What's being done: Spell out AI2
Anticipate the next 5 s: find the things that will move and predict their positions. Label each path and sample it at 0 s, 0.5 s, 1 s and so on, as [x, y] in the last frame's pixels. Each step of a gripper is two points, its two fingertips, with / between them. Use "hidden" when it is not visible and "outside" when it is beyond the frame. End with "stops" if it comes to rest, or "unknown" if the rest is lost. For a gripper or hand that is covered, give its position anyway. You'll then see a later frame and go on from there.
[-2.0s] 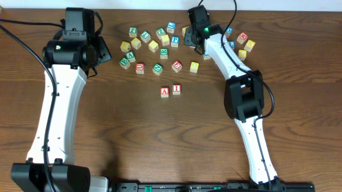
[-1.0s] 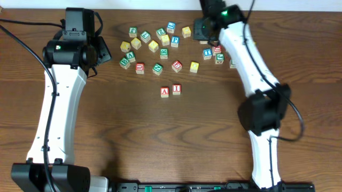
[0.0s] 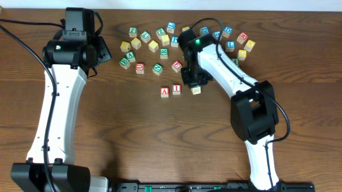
robot's left gripper: [87, 56]/[105, 50] [89, 58]/[106, 52] [90, 58]/[107, 52] [90, 58]/[107, 52] [91, 58]/[108, 52] [97, 60]/[112, 55] [79, 62]/[94, 56] [68, 66]/[83, 59] stops
robot's right gripper: [192, 86]/[197, 85] [189, 84]/[194, 83] [186, 86]/[195, 85] [187, 86]/[194, 85] [188, 85]/[196, 84] [184, 77]/[192, 76] [165, 77]/[169, 76] [152, 94]/[156, 92] [157, 98]/[161, 96] [156, 97]/[160, 94] [158, 92]/[162, 90]

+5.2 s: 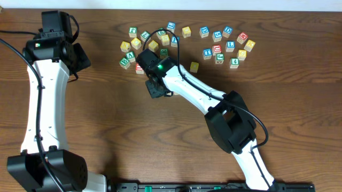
red letter A block: [168, 91] [172, 90] [178, 89] [180, 89] [181, 89] [181, 89] [181, 89] [181, 89] [181, 89] [178, 89] [178, 89]
red letter I block: [176, 89] [180, 89] [185, 88] [188, 88] hidden hidden hidden [189, 88] [189, 88] [186, 88] [185, 88]
robot's left gripper: [68, 67]/[83, 61] [68, 68]/[83, 61] [68, 68]/[83, 61] [68, 68]/[83, 61] [68, 68]/[83, 61] [68, 68]/[83, 61] [68, 68]/[83, 61] [68, 68]/[83, 61] [68, 68]/[83, 61] [71, 68]/[86, 61] [83, 70]/[98, 64]
robot's right gripper: [159, 91]/[164, 89] [164, 90]/[169, 88] [164, 91]/[173, 90] [174, 84]/[185, 83] [196, 98]/[198, 98] [196, 97]/[197, 97] [194, 94]/[194, 94] [206, 81]/[206, 81] [205, 84]/[205, 84] [200, 84]/[200, 84] [199, 85]/[199, 85]

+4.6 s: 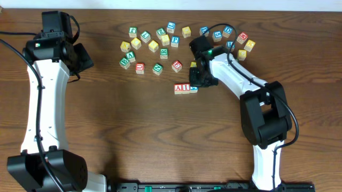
robot's left gripper: [73, 67]/[87, 60] [87, 71]/[102, 66] [91, 70]/[105, 65] [91, 70]/[105, 65] [91, 70]/[105, 65] [91, 69]/[105, 64] [80, 63]/[98, 59] [77, 64]/[95, 60] stops
robot's right gripper: [199, 84]/[199, 84] [199, 85]/[199, 85] [200, 87]/[200, 87] [198, 88]/[198, 88] [196, 86]/[196, 86] [196, 85]/[197, 85] [219, 63]/[227, 64] [232, 62]/[263, 62] [237, 73]/[269, 73] [238, 54]/[272, 52] [256, 72]/[290, 71]

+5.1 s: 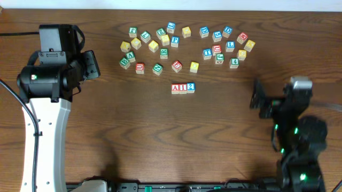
robot's left gripper: [77, 64]/[95, 60] [77, 64]/[95, 60] [77, 64]/[95, 60] [77, 64]/[95, 60] [64, 65]/[97, 59] [59, 71]/[93, 64] [78, 103]/[107, 98] [83, 110]/[110, 106] stops
robot's right gripper: [255, 82]/[288, 81] [247, 105]/[277, 103] [243, 109]/[272, 107] stops

